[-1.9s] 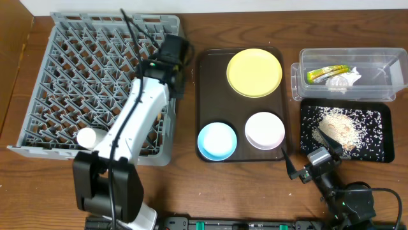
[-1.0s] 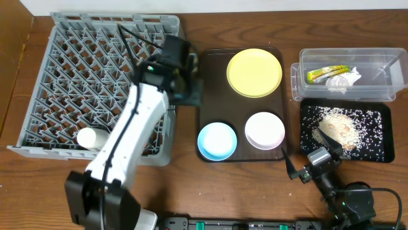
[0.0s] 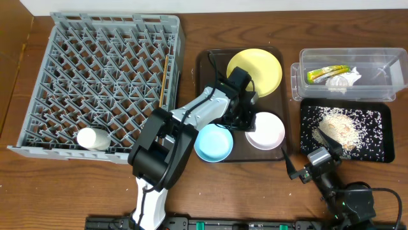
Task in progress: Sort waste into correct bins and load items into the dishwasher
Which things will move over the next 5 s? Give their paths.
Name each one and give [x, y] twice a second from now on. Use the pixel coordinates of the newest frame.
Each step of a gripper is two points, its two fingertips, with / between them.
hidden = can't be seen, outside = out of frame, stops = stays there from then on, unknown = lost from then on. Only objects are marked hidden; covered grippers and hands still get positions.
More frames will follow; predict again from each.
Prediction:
pale pink bowl: [265, 130] [246, 103] hidden [120, 49] [125, 49] [132, 49] [138, 49] [140, 51] [146, 57] [155, 66] [159, 72]
robot's left gripper: [248, 128]/[253, 129] [230, 105]/[231, 105] [111, 71]/[112, 71] [98, 62]/[99, 61] [99, 57]/[100, 57] [118, 43]/[119, 44] [124, 47]/[125, 47] [121, 47]/[122, 47] [131, 49]/[137, 51] [161, 57]/[173, 61] [184, 107]/[201, 108]

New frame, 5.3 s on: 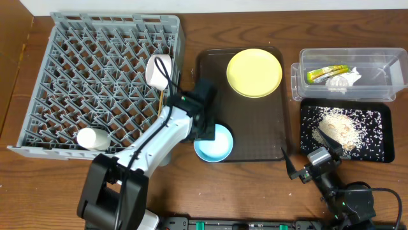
light blue bowl: [214, 142] [228, 142] [235, 141] [239, 140] [197, 115] [142, 98] [127, 98] [130, 97] [131, 98] [132, 100] [138, 99]
yellow plate: [254, 73] [260, 70] stops
dark brown serving tray: [242, 104] [251, 102] stops
black tray with rice: [347, 130] [353, 130] stops
robot's left gripper: [191, 134]/[207, 133] [208, 138]/[215, 138] [214, 139]/[220, 137] [227, 145]/[231, 144] [179, 110]/[180, 110] [107, 100]/[108, 100] [113, 100]/[114, 100] [117, 95]/[118, 95] [118, 100]/[119, 99] [117, 99]/[118, 98] [125, 102]/[128, 102]

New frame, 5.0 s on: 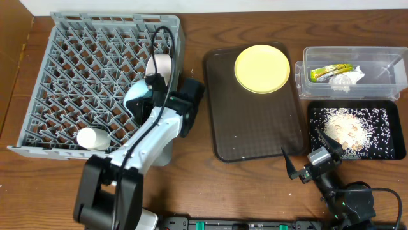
light blue bowl: [138, 99] [143, 105] [147, 111] [152, 117] stops
yellow plate: [262, 69] [262, 69] [262, 69] [262, 69] [258, 71] [253, 74] [252, 75] [251, 76] [249, 86] [248, 100] [253, 105]
dark brown serving tray: [254, 102] [254, 102] [254, 102] [254, 102] [247, 103] [239, 106] stops
robot's left gripper: [125, 102]/[128, 102] [141, 117]/[153, 114] [178, 118]/[190, 114] [215, 133]/[216, 133] [206, 141]/[207, 141] [193, 139]/[201, 137] [215, 88]/[231, 83] [225, 93]/[234, 87] [225, 99]/[226, 98] [217, 105]/[226, 99] [227, 109]/[228, 108]

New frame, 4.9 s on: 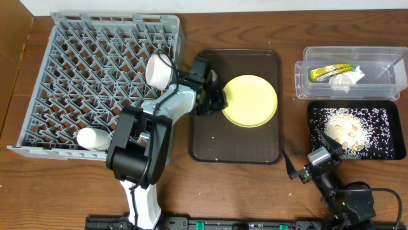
yellow plate: [249, 101] [247, 98] [215, 59] [133, 44] [98, 52] [96, 61] [97, 66] [106, 68] [108, 77] stops
robot's left gripper: [222, 107]/[226, 105] [225, 111]/[226, 110] [182, 66]/[183, 66] [100, 66]/[101, 65] [72, 78]/[73, 77] [67, 80]/[68, 79] [69, 79]/[70, 79] [75, 78]/[76, 77] [76, 74]/[77, 74] [67, 90]/[77, 81] [75, 105]/[81, 91]

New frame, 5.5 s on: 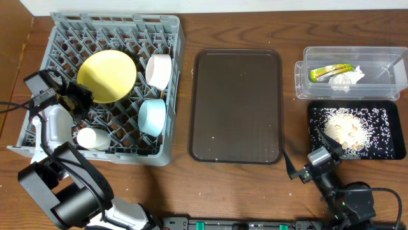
yellow plate: [106, 76] [91, 73] [110, 72] [120, 89] [114, 95] [111, 92] [108, 91] [108, 93] [101, 89] [102, 86] [105, 85]
robot's left gripper: [88, 100]/[88, 98] [65, 94]/[66, 93] [76, 79]/[77, 78] [73, 74]/[75, 74] [70, 109]/[80, 99] [90, 112]/[96, 103] [87, 113]/[94, 100] [78, 122]/[86, 108] [91, 116]/[92, 115] [70, 106]/[71, 105] [79, 116]/[86, 104]

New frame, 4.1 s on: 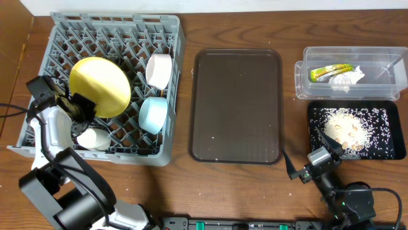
yellow plate: [100, 87] [103, 86] [106, 85] [104, 84] [106, 83] [106, 83] [106, 83] [105, 80] [99, 74] [101, 69] [117, 72]
robot's left gripper: [89, 115]/[90, 114] [68, 105]/[69, 104] [87, 120]/[94, 108] [81, 105]/[81, 104] [71, 113]/[78, 104] [87, 117]/[90, 105] [85, 116]/[88, 101] [94, 104]/[94, 103] [76, 96]/[76, 95] [74, 84]/[75, 84] [86, 80]/[95, 77]

